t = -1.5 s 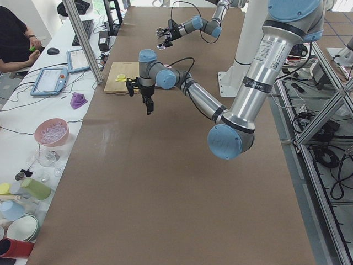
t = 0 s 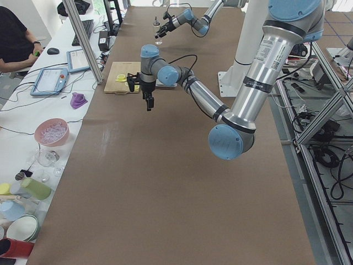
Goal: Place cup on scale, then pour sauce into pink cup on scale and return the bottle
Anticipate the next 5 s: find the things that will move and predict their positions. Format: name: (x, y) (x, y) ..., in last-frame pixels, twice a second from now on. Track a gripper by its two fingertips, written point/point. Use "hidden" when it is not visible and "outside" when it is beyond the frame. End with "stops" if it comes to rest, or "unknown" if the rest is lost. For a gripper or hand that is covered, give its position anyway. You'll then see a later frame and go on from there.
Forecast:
robot's right gripper: (156, 38)/(157, 34) (157, 40)/(158, 36) (157, 41)/(158, 37) (159, 42)/(159, 38) (159, 43)/(159, 38) (161, 42)/(161, 36) (166, 37)/(165, 31) (175, 34)/(173, 29) (176, 19)/(175, 16) (169, 10)/(169, 6) (171, 7)/(169, 2)

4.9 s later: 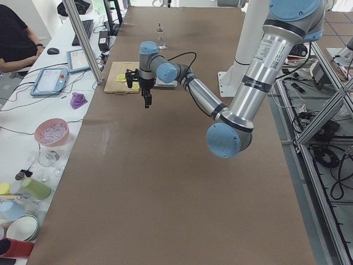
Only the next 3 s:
robot's left gripper: (145, 108)/(142, 97) (134, 123)/(134, 109) (131, 167)/(134, 150) (139, 185)/(140, 166) (139, 189)/(141, 169) (140, 191)/(142, 171) (141, 192)/(142, 172)

